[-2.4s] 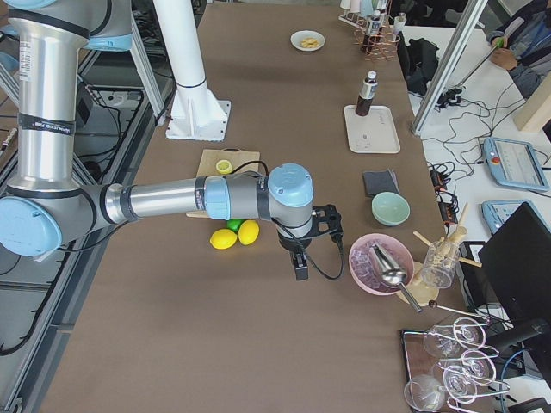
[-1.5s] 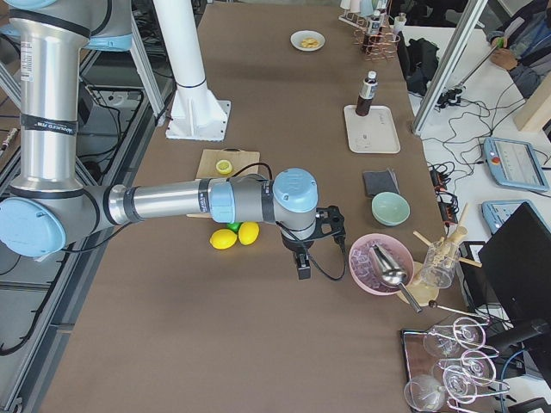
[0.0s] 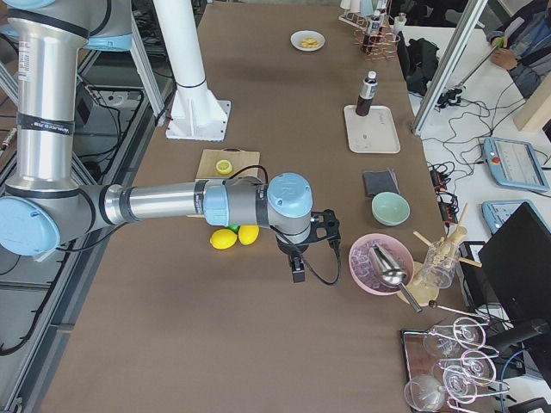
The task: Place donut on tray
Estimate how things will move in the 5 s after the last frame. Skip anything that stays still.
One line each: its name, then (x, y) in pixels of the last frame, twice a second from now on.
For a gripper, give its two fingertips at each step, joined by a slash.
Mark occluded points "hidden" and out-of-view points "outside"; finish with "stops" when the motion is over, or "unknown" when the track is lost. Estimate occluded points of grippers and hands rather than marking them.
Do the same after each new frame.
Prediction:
white plate: (307, 40) (307, 40) (307, 40) (307, 40) (307, 40) (307, 40) (307, 40) (309, 42) (311, 44) (315, 48) (314, 57)
robot's left gripper: outside outside outside (311, 0)/(308, 7) (314, 21)/(312, 28) (310, 28)/(308, 34) (309, 30)/(307, 35) (308, 32)/(307, 35) (311, 35)/(311, 35) (316, 34)/(316, 35) (313, 47)/(313, 47)
robot's right gripper: (291, 244)/(296, 275) (290, 243)/(295, 274) (290, 242)/(296, 272) (291, 240)/(297, 271) (292, 237)/(298, 267) (292, 234)/(298, 264) (292, 234)/(299, 263) (292, 234)/(299, 263) (298, 227)/(305, 256) (325, 186)/(330, 212) (332, 135)/(332, 158)

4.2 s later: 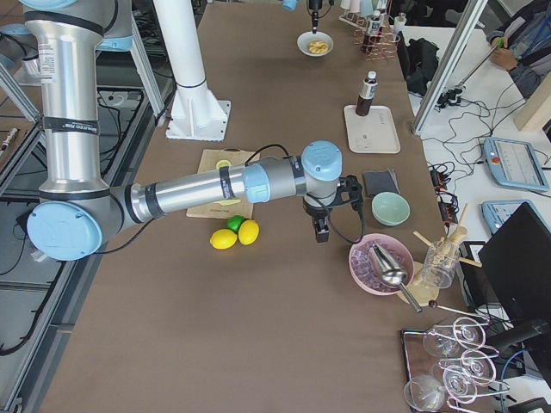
white plate: (315, 44) (315, 52) (314, 61) (314, 70) (313, 78) (312, 85) (310, 86) (309, 86) (308, 86) (307, 85) (310, 90)
golden donut: (318, 47) hidden hidden hidden hidden (316, 88) (314, 88) (312, 88) (312, 87) (312, 87) (314, 91)
robot's left gripper: (313, 34)/(313, 34) (315, 39)/(315, 39) (311, 53)/(311, 53) (302, 65)/(302, 65) (300, 70)/(300, 70) (296, 74)/(297, 74) (294, 72)/(294, 72) (293, 71)/(293, 71) (292, 70)/(293, 71) (292, 70)/(292, 70) (290, 66)/(296, 69)
robot's right gripper: (313, 209)/(319, 237) (332, 160)/(335, 185) (328, 117)/(326, 139) (309, 92)/(305, 111) (293, 90)/(288, 108) (295, 85)/(290, 104) (301, 91)/(296, 109) (300, 99)/(297, 107) (297, 101)/(296, 103) stops

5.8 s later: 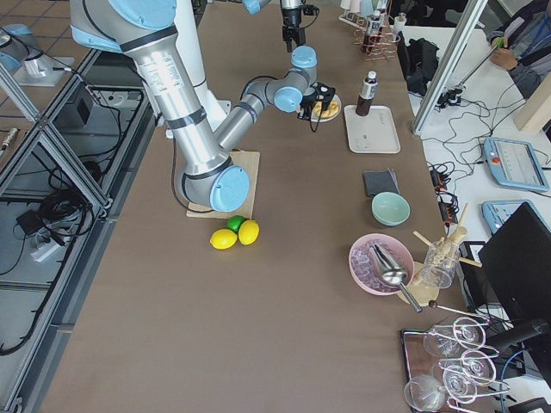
white plate: (321, 107) (363, 118) (375, 124) (372, 128) stops
golden donut: (325, 108) (366, 122) (378, 128) (375, 131) stops
robot's left gripper: (289, 52)/(298, 55) (287, 48)/(296, 51) (283, 38)/(291, 40) (282, 37)/(291, 39) (282, 37)/(291, 39) (288, 19)/(294, 24) outside/(294, 2) outside outside stops
robot's right gripper: (317, 123)/(316, 123) (351, 126)/(350, 126) (355, 133)/(355, 133) (352, 134)/(352, 134) (363, 122)/(353, 129) (362, 120)/(350, 134) (346, 136)/(342, 155) (343, 168)/(343, 191) (331, 205)/(335, 233) (319, 225)/(322, 254) (318, 226)/(321, 256)

